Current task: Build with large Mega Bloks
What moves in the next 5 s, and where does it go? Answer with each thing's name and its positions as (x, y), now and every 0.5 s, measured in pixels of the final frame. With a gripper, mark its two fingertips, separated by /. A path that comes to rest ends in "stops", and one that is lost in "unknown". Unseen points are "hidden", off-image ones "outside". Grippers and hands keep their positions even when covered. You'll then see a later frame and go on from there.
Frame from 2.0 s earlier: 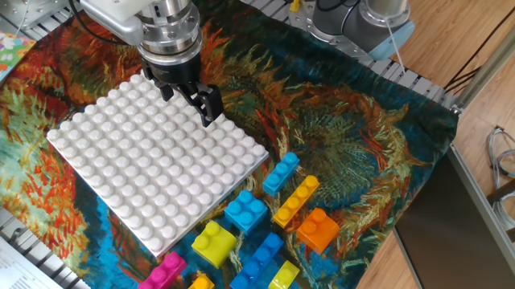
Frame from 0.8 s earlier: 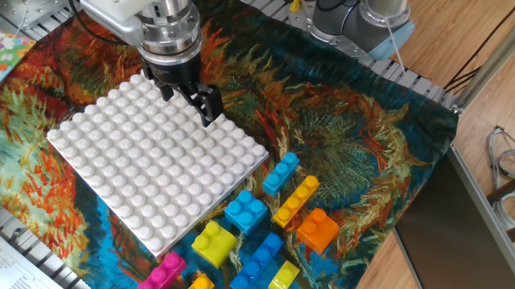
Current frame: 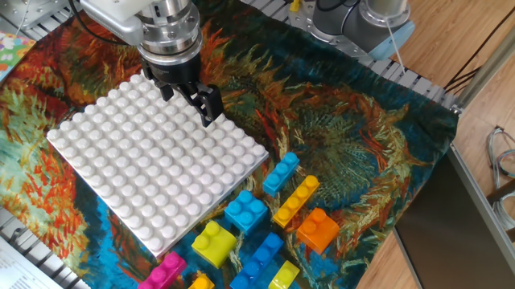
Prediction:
gripper: (207, 121)/(172, 98) (192, 116)/(187, 113) (179, 139)/(170, 134) (183, 146)/(169, 137) (192, 140)/(175, 130) (203, 144)/(185, 132) (210, 154)/(190, 142) (217, 168)/(195, 155) (222, 192)/(200, 178) (229, 217)/(207, 202) (245, 230)/(218, 213)

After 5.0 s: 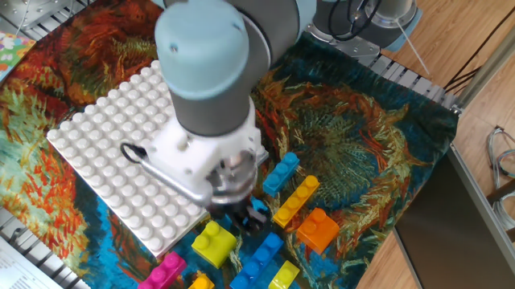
gripper: (246, 231)/(219, 214) (254, 254)/(227, 236) (255, 260)/(227, 242) (255, 264)/(227, 245) (257, 263)/(232, 243) (263, 256)/(237, 236) (268, 256)/(242, 235) (275, 266)/(248, 244) (276, 269)/(249, 249) (274, 272)/(247, 252) (271, 272)/(247, 255)

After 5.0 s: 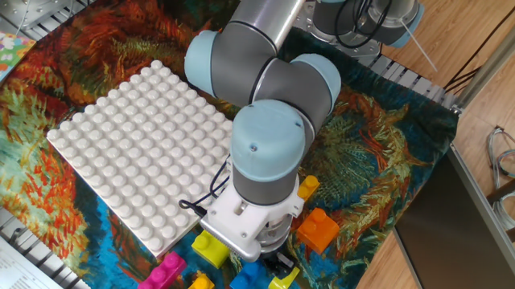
long blue four-stud block: (257, 262) (257, 262) (258, 262) (261, 256) (258, 247) (245, 227) (235, 220) (209, 191) (189, 181) (172, 173) (164, 171)
gripper: (271, 272)/(247, 255) (258, 266)/(257, 265) (260, 265)/(260, 265) (265, 256)/(264, 256) (261, 249)/(261, 249) (248, 228)/(247, 228) (230, 216)/(230, 216) (205, 187)/(204, 187) (182, 177)/(181, 176) (166, 169)/(166, 169) (157, 168)/(157, 168)

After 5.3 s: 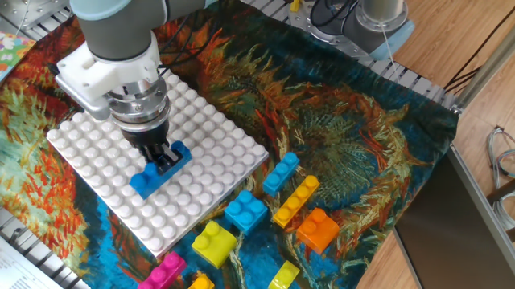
long blue four-stud block: (160, 170) (158, 166) (155, 159) (151, 149) (146, 139) (140, 130) (138, 126) (137, 123) (136, 120) (132, 123) (128, 127)
gripper: (158, 168)/(158, 168) (160, 171)/(159, 170) (150, 155)/(150, 154) (151, 149)/(151, 149) (140, 133)/(139, 133) (137, 128)/(136, 127) (138, 123)/(138, 122) (140, 121)/(139, 121) (133, 119)/(133, 119) (126, 124)/(126, 124) (124, 126)/(124, 126)

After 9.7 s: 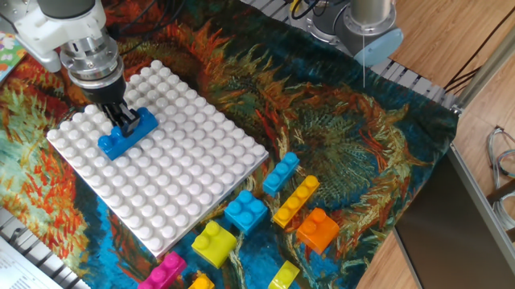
gripper: (124, 133)/(124, 132) (124, 134)/(124, 133) (125, 135)/(124, 134) (124, 135)/(123, 134) (125, 136)/(124, 135) (124, 137)/(124, 137) (132, 143)/(115, 132) (128, 141)/(114, 133) (119, 129)/(119, 129) (124, 130)/(124, 130) (124, 129)/(123, 129)

